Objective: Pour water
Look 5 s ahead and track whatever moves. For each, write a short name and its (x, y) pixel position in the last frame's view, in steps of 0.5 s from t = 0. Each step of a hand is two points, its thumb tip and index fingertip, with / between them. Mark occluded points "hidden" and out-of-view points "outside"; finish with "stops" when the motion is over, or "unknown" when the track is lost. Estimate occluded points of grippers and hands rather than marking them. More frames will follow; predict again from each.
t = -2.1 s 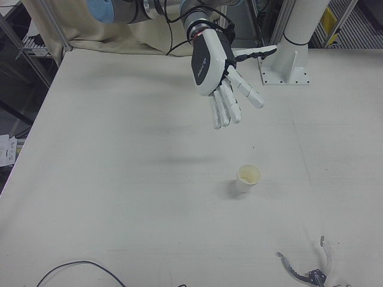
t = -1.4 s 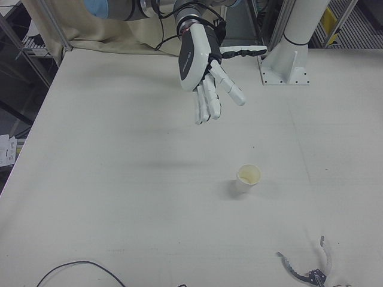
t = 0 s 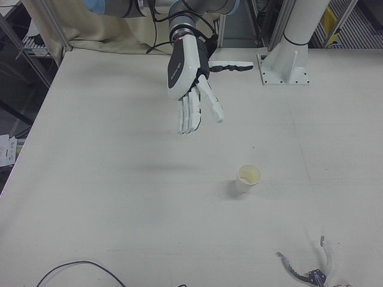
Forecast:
left robot hand: (253, 66)/(220, 121) (254, 68)/(223, 123) (256, 69)/(227, 125) (257, 70)/(228, 125) (257, 70)/(229, 126) (257, 71)/(230, 126) (258, 71)/(231, 127) (257, 80)/(231, 135) (254, 104)/(230, 159) (251, 123)/(229, 175) (247, 143)/(228, 191)

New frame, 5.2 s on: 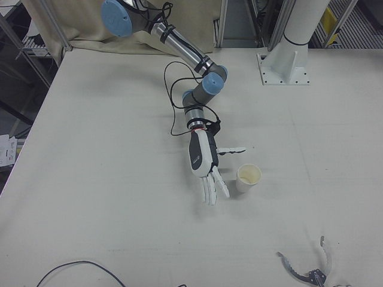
white paper cup: (248, 178) (248, 178) (248, 178) (248, 178) (248, 175) (249, 172) (252, 171) (254, 170) (255, 170) (280, 155) (306, 140)
white paper cup: hidden hidden hidden hidden hidden hidden hidden hidden (382, 162) (370, 156) (358, 149)
left robot hand: (245, 149)/(228, 197) (248, 154)/(231, 200) (250, 158)/(234, 203) (252, 162)/(237, 203) (257, 163)/(244, 193) (262, 164)/(251, 184) (266, 162)/(254, 182) (269, 161)/(257, 184) (272, 161)/(259, 186) (302, 145)/(295, 164) (334, 128)/(333, 141)

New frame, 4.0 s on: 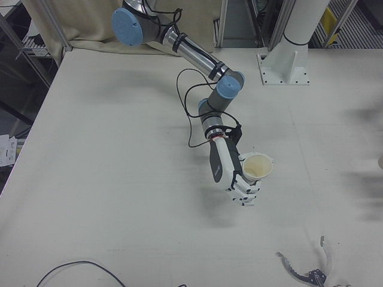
white paper cup: (256, 170) (281, 155) (307, 139) (333, 124) (340, 121) (346, 118) (351, 115) (293, 118) (254, 147) (219, 179) (213, 181)
white paper cup: (382, 162) (370, 155) (357, 148) (345, 142) (354, 142) (363, 143) (372, 143) hidden hidden hidden hidden
left robot hand: (272, 161)/(259, 187) (304, 144)/(297, 164) (335, 127)/(334, 140) (366, 110)/(371, 118) (371, 109)/(375, 119) (375, 108)/(379, 120) (378, 108)/(380, 122) (296, 107)/(305, 138) (260, 135)/(262, 167) (232, 166)/(225, 196) (225, 169)/(218, 198)
right robot hand: outside outside outside (342, 133)/(341, 152) (351, 132)/(351, 152) (360, 131)/(362, 151) (369, 130)/(372, 151) outside outside outside outside

